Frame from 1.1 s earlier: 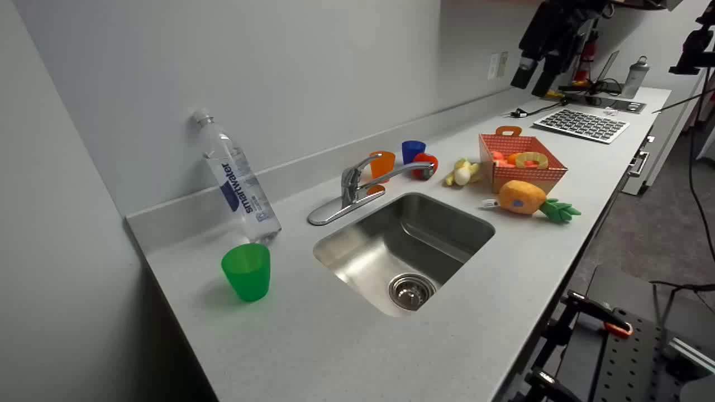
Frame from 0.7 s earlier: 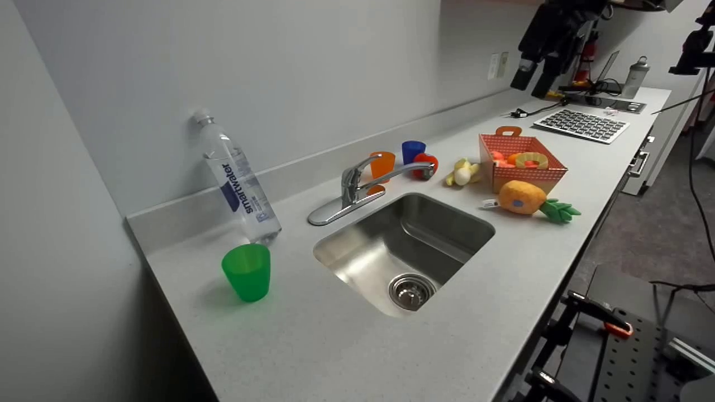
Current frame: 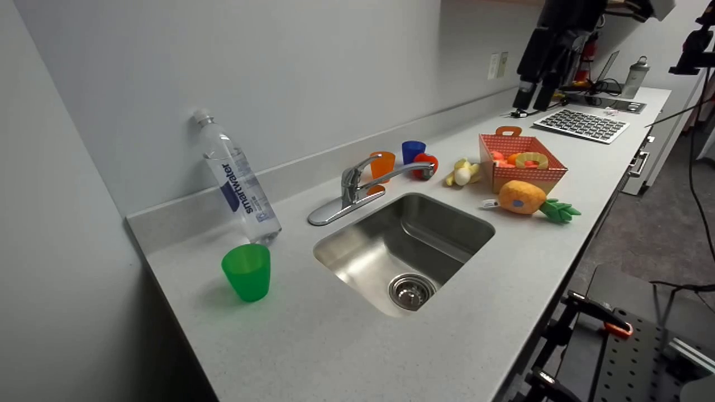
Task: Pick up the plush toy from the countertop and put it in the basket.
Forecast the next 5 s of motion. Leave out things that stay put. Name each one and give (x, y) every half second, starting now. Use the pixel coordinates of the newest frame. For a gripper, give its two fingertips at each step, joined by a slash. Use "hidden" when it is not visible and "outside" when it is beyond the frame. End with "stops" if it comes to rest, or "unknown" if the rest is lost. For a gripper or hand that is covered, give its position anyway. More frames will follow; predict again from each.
plush pineapple toy: (533, 201) (533, 201) (533, 201) (533, 201) (533, 201) (533, 201) (533, 201) (536, 200) (530, 195) (513, 171) (498, 129)
gripper: (540, 110)/(521, 109) (541, 120)/(523, 129) (543, 131)/(523, 143) (554, 147)/(533, 162) (555, 162)/(535, 178) (541, 162)/(521, 178) (534, 164)/(514, 181) (545, 183)/(528, 199) (534, 190)/(528, 196) (501, 166)/(500, 167) (492, 117)/(489, 118)

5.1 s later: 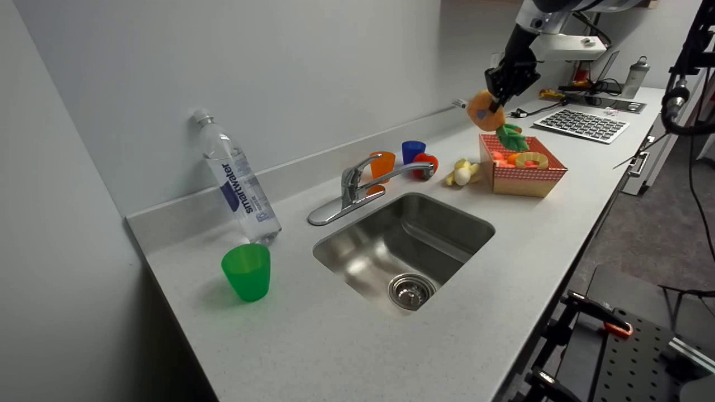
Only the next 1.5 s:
plush pineapple toy: (494, 118) (515, 115) (514, 135) (513, 154)
gripper: (496, 111)/(494, 111) (519, 107)/(516, 107) (522, 118)/(509, 117) (531, 121)/(500, 117)

